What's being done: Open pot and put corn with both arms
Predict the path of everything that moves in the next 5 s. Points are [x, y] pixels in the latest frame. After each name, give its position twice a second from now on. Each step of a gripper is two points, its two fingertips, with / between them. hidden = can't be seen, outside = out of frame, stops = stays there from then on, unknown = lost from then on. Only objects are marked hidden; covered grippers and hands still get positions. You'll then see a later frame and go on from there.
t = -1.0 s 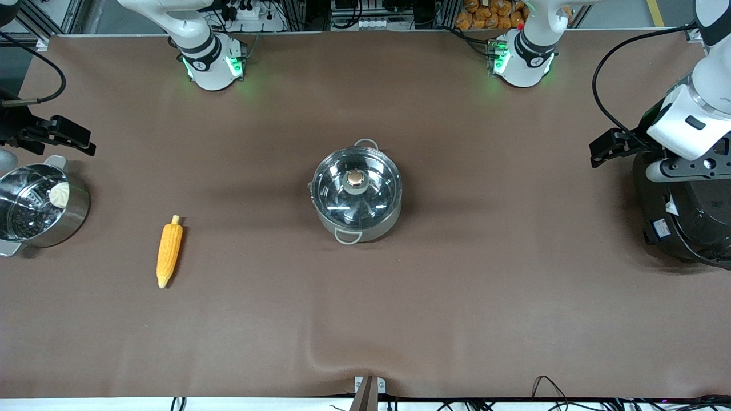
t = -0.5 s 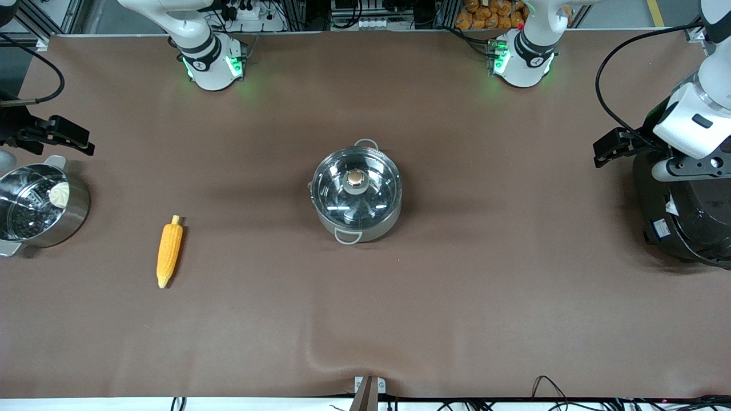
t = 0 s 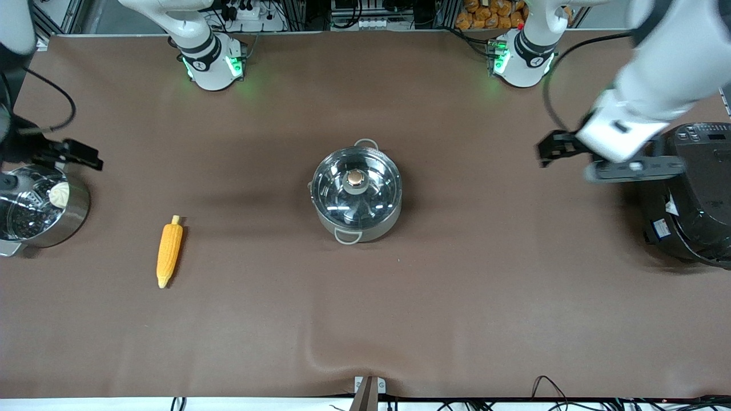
yellow corn cob: [169, 251] [169, 251] [169, 251] [169, 251] [169, 251] [169, 251] [169, 251] [171, 252] [176, 254] [209, 242] [267, 222]
glass pot lid with knob: [356, 186] [356, 186] [356, 186] [356, 186] [356, 186] [356, 186] [356, 186] [356, 186] [385, 189] [468, 198] [515, 206]
robot's left gripper: [542, 165]/[588, 162] [414, 185]/[452, 172] [357, 191]/[390, 177] [348, 188]/[379, 175] [344, 192]/[373, 179] [343, 189]/[369, 177] [344, 187]/[365, 178] [347, 186]/[363, 179] [372, 184]/[390, 175] [457, 194]/[477, 185] [540, 211]/[561, 205]
robot's right gripper: [58, 167]/[101, 167] [105, 204]/[141, 202] [114, 226]/[146, 223] [131, 228]/[161, 225] [137, 231]/[167, 228] [146, 241]/[175, 237] [153, 247]/[180, 243] [164, 248]/[178, 245] [169, 253]/[181, 247] [198, 243]/[208, 234] [259, 220]/[268, 209]

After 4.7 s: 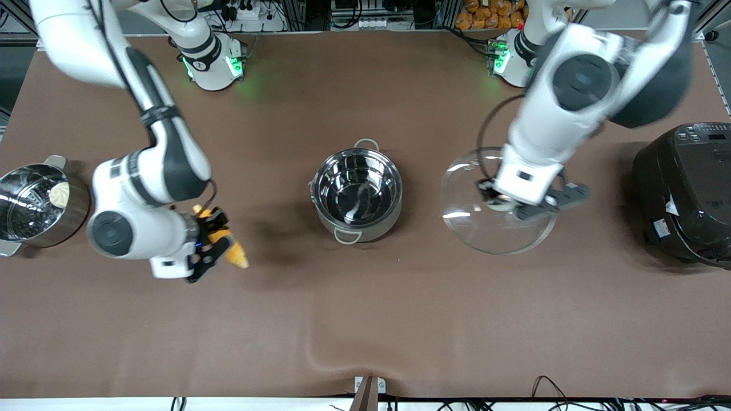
yellow corn cob: [222, 236] [289, 215] [345, 197] [349, 195] stops
glass pot lid with knob: [499, 201] [523, 209] [541, 216] [534, 218] [528, 219] stops
robot's left gripper: [490, 201]/[510, 193] [551, 215]/[570, 209] [538, 219]/[555, 214] [529, 220]/[544, 215] [526, 220]/[540, 215] [523, 219]/[538, 214] [521, 226]/[549, 217] [553, 229]/[586, 217] [589, 202]/[630, 188] [597, 180]/[642, 169] [607, 160]/[655, 152]
robot's right gripper: [213, 237]/[223, 227] [284, 209]/[294, 199] [332, 199]/[341, 189] [341, 196]/[350, 186] [339, 198]/[354, 182] [332, 202]/[356, 181] [310, 203]/[339, 186] [227, 220]/[260, 211] [178, 212]/[214, 206] [99, 184]/[139, 182] [58, 159]/[101, 158]

